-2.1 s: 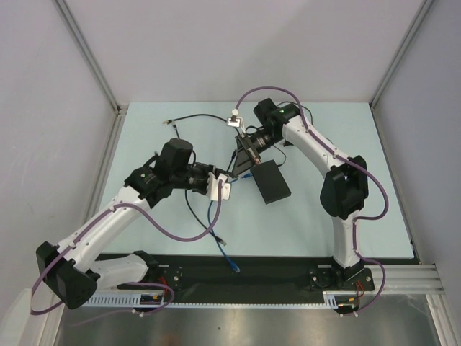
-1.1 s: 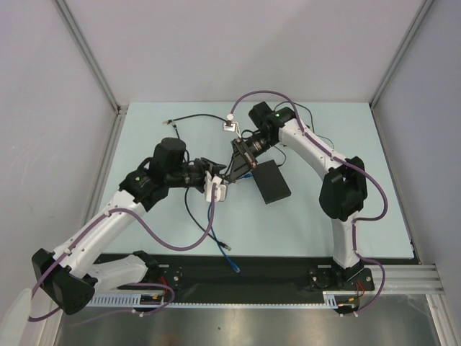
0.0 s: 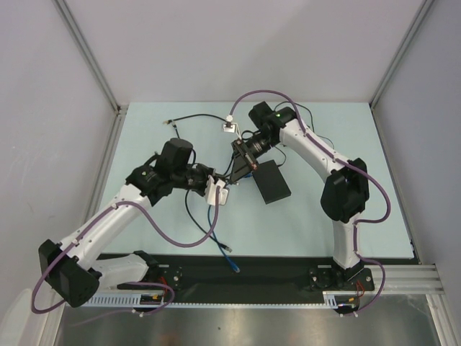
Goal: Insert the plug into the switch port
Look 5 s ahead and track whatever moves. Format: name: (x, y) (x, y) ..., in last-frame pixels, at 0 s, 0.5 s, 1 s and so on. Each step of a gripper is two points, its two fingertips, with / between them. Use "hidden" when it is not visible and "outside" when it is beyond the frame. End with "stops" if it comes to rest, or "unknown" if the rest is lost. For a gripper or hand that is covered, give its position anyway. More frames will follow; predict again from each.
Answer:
short black ethernet cable: (207, 205) (215, 220) (234, 234) (244, 236) (250, 233) (254, 231) (254, 230) (252, 228) stops
robot's left gripper: (225, 180)/(225, 180) (230, 183)/(230, 183) (235, 198)/(235, 198) (244, 196)/(244, 196) (247, 192)/(247, 192) (249, 190)/(249, 190) (250, 190)/(250, 190) (250, 187)/(250, 187) (252, 187)/(252, 187) stops
robot's right gripper: (230, 183)/(230, 183) (255, 156)/(259, 155) (287, 168)/(295, 171) (287, 172)/(296, 174) (283, 170)/(291, 171) (282, 169)/(290, 170) (280, 171)/(286, 173) (278, 173)/(283, 175) stops

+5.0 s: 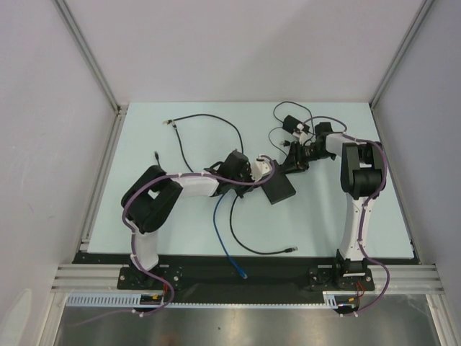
blue ethernet cable: (229, 223) (230, 225) (231, 226) (231, 220) (228, 215) (227, 212) stops
short black ethernet cable: (251, 226) (251, 226) (252, 226) (249, 224) (247, 221) (244, 219) stops
robot's left gripper: (253, 189)/(253, 189) (253, 189)/(253, 189) (252, 190)/(252, 190) (251, 188)/(251, 188) (249, 186)/(249, 186) (231, 155)/(237, 164) (156, 142)/(167, 142) (152, 169)/(161, 166) (153, 157)/(153, 157) (135, 138)/(149, 140) (156, 171)/(171, 164)
robot's right gripper: (278, 172)/(281, 174) (274, 168)/(277, 170) (272, 168)/(277, 170) (277, 172)/(282, 175) (278, 173)/(282, 175) (287, 171)/(297, 177) (298, 157)/(312, 161) (297, 155)/(310, 158) (298, 151)/(311, 152) (294, 144)/(308, 142) (295, 147)/(309, 146)

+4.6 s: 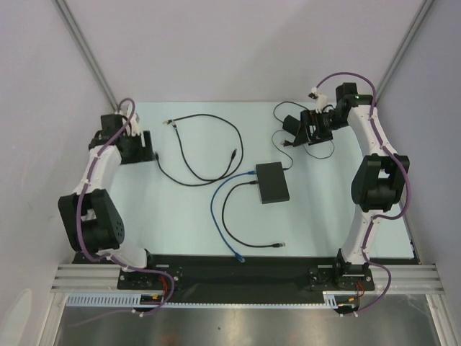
short black ethernet cable: (196, 172) (184, 170) (172, 168) (163, 170) (198, 188) (217, 200) (219, 204) (219, 203) (218, 203) (216, 202) (215, 200)
robot's left gripper: (137, 161)/(155, 158) (159, 172)/(172, 165) (158, 165)/(158, 165) (154, 129)/(154, 129) (205, 155)/(205, 156) (220, 167)/(220, 167) (220, 167)/(220, 167) (220, 167)/(220, 167) (220, 165)/(220, 166) (216, 149)/(221, 161) (228, 150)/(231, 158)
robot's right gripper: (294, 145)/(308, 144) (296, 148)/(310, 147) (298, 149)/(311, 148) (293, 141)/(306, 140) (271, 121)/(277, 122) (256, 126)/(259, 124) (247, 145)/(250, 144) (246, 145)/(248, 145) (245, 148)/(245, 148) (242, 153)/(242, 153) (240, 151)/(240, 151)

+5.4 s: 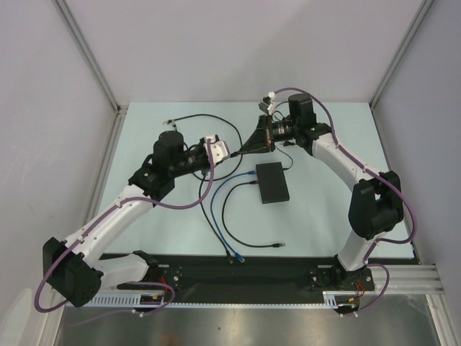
short black ethernet cable: (215, 200) (215, 202) (214, 213) (210, 237) (218, 235) (226, 230) (227, 231) (227, 232) stops
robot's left gripper: (228, 151)/(230, 156) (229, 158)/(230, 163) (232, 161)/(232, 161) (230, 191)/(230, 191) (236, 197)/(236, 197) (248, 189)/(248, 189) (249, 192)/(249, 192) (249, 193)/(249, 193) stops
robot's right gripper: (240, 152)/(240, 152) (240, 153)/(240, 153) (241, 154)/(242, 155) (286, 147)/(295, 151) (292, 173)/(299, 175) (289, 176)/(295, 178) (285, 177)/(291, 180) (280, 177)/(285, 179) (279, 176)/(284, 179) stops

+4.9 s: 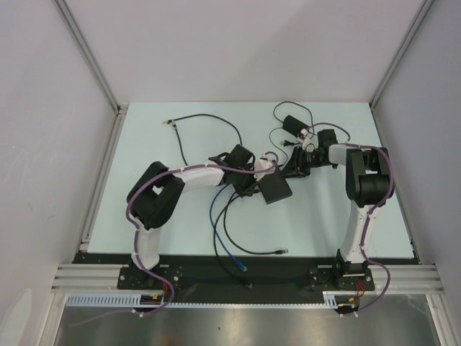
long black ethernet cable: (205, 143) (205, 143) (205, 143) (205, 143) (205, 143) (202, 147) (195, 156) (191, 165) (192, 169) stops
robot's left gripper: (253, 195)/(253, 195) (252, 188)/(254, 195) (218, 127)/(225, 133) (170, 124)/(179, 125) (172, 136)/(179, 136) (178, 130)/(178, 130) (182, 122)/(182, 122) (201, 144)/(201, 144) (208, 146)/(208, 146) (211, 146)/(211, 146) (212, 148)/(212, 148)
robot's right gripper: (279, 175)/(281, 177) (289, 178)/(294, 183) (306, 163)/(314, 168) (309, 165)/(320, 169) (312, 158)/(323, 160) (307, 141)/(317, 141) (274, 116)/(281, 120) (230, 120)/(235, 126) (225, 140)/(229, 145) (222, 142)/(224, 146) (221, 147)/(223, 150)

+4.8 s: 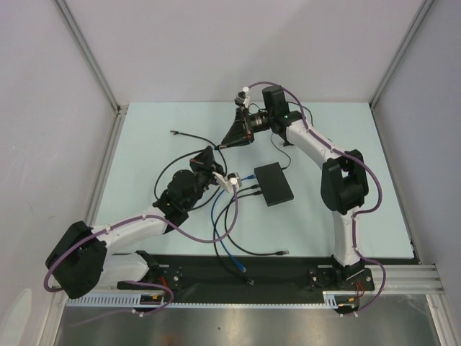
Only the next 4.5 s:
long black ethernet cable: (192, 169) (193, 170) (194, 171) (195, 174) (196, 174) (196, 174) (195, 175) (198, 177) (201, 181) (201, 183)
robot's left gripper: (211, 148)/(211, 148) (211, 146)/(214, 152) (214, 158)/(218, 168) (220, 169)/(222, 176) (220, 162)/(221, 169) (223, 166)/(224, 171) (224, 171)/(224, 171) (233, 193)/(233, 193) (242, 208)/(242, 208) (252, 203)/(252, 203)
robot's right gripper: (221, 145)/(222, 147) (223, 150)/(223, 150) (236, 159)/(236, 159) (236, 169)/(236, 169) (235, 171)/(235, 171) (235, 171)/(235, 171) (234, 171)/(234, 171) (263, 161)/(269, 161) (292, 173)/(298, 176) (292, 178)/(298, 181)

